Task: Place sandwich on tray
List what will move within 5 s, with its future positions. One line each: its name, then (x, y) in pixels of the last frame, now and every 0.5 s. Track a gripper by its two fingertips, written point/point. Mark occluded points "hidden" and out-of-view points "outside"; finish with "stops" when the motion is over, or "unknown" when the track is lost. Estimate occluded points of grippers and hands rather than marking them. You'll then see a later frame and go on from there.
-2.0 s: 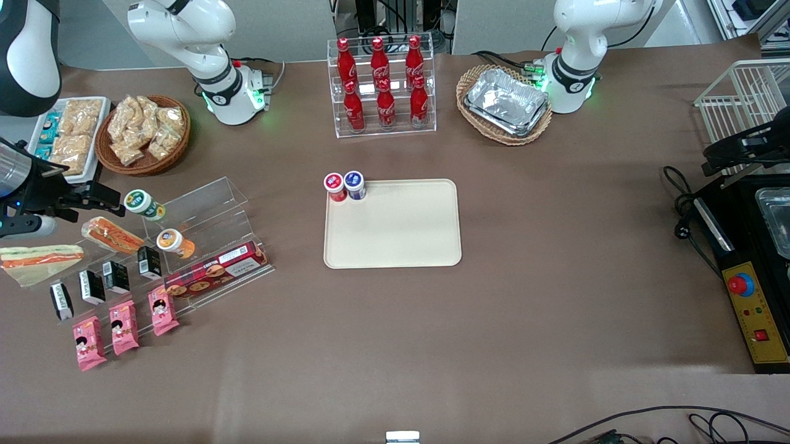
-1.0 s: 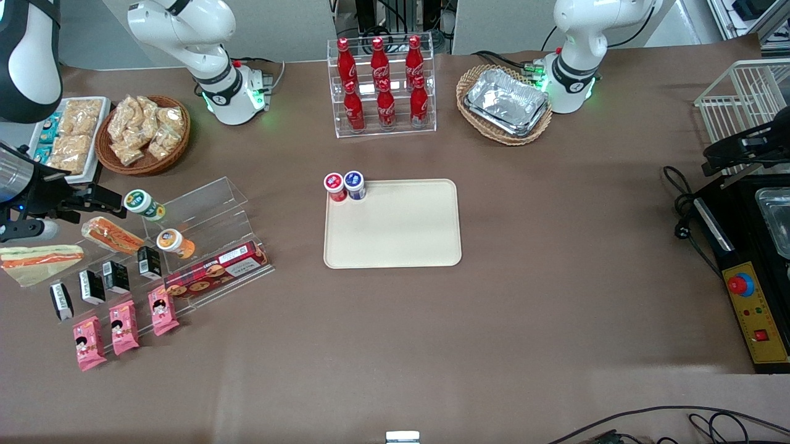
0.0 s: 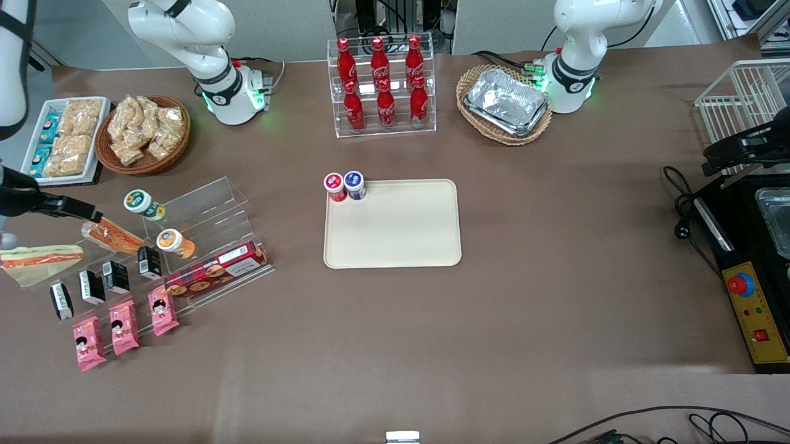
wrapped triangular sandwich: (39, 261) (39, 261) (39, 261) (39, 261) (39, 261) (39, 261) (39, 261) (39, 261) (35, 261) (31, 260) (18, 256)
gripper: (62, 213)/(100, 219) (52, 201)/(75, 227) (50, 199)/(56, 235) (17, 206)/(21, 242) (13, 222)/(19, 256) (5, 231)/(11, 264) (17, 240)/(23, 272) (20, 244)/(28, 276) (23, 246)/(34, 274) (14, 257)/(22, 267) outside

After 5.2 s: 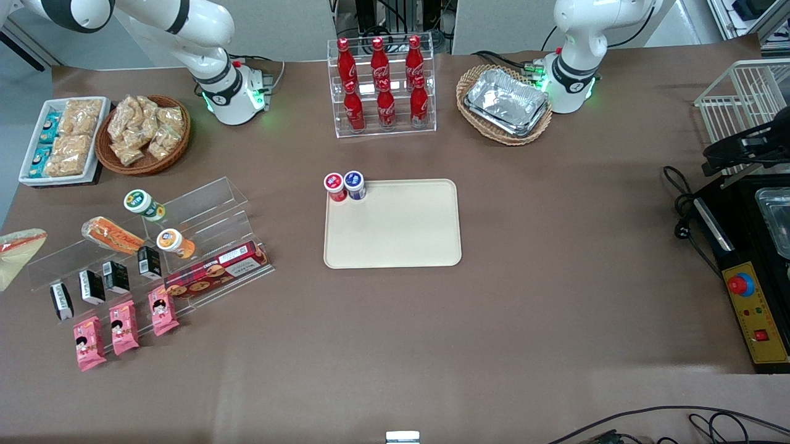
wrapped triangular sandwich: (11, 254) (59, 261) (150, 253) (260, 226) (342, 202) (368, 215) (379, 231) (384, 238) stops
gripper: outside (27, 267)/(36, 267) (134, 259)/(143, 256) (252, 220)/(260, 214) (347, 195)/(351, 188) (374, 217)/(376, 210) (387, 233)/(387, 226) (393, 241)/(393, 234) (396, 244)/(395, 235) (396, 252)/(395, 227) (372, 263)/(379, 230)

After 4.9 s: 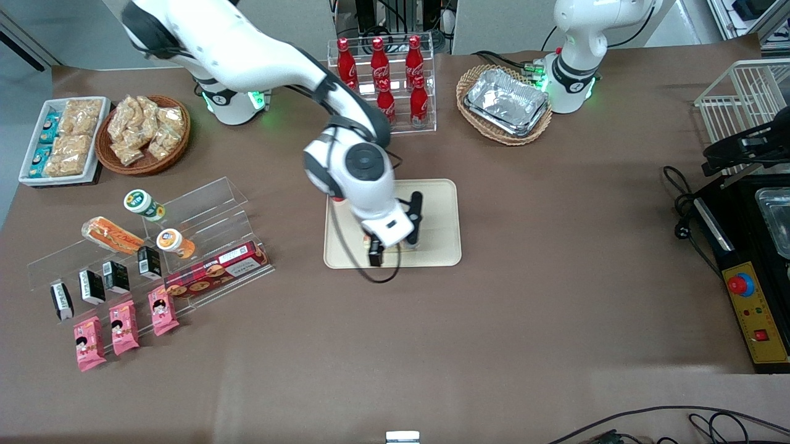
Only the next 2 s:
gripper: (381, 261)/(386, 229) (292, 272)/(316, 238) (187, 282)/(229, 262) (98, 251)/(146, 242) (58, 211)/(106, 207)

